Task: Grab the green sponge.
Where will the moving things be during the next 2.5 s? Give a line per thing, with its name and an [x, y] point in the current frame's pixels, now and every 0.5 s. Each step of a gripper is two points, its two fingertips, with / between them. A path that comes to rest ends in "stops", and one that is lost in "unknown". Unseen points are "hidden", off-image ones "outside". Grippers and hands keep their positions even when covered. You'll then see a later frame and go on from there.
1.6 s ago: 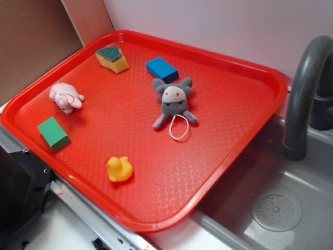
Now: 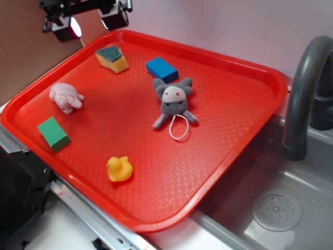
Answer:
green and yellow sponge: [112, 59] [112, 59] [115, 57] [118, 54] [107, 51] [86, 36]
robot's right gripper: [78, 33]/[116, 23] [84, 47]/[118, 35] [100, 63]/[131, 50] [115, 63]/[143, 50] [106, 55]/[126, 51] [86, 30]/[105, 33]

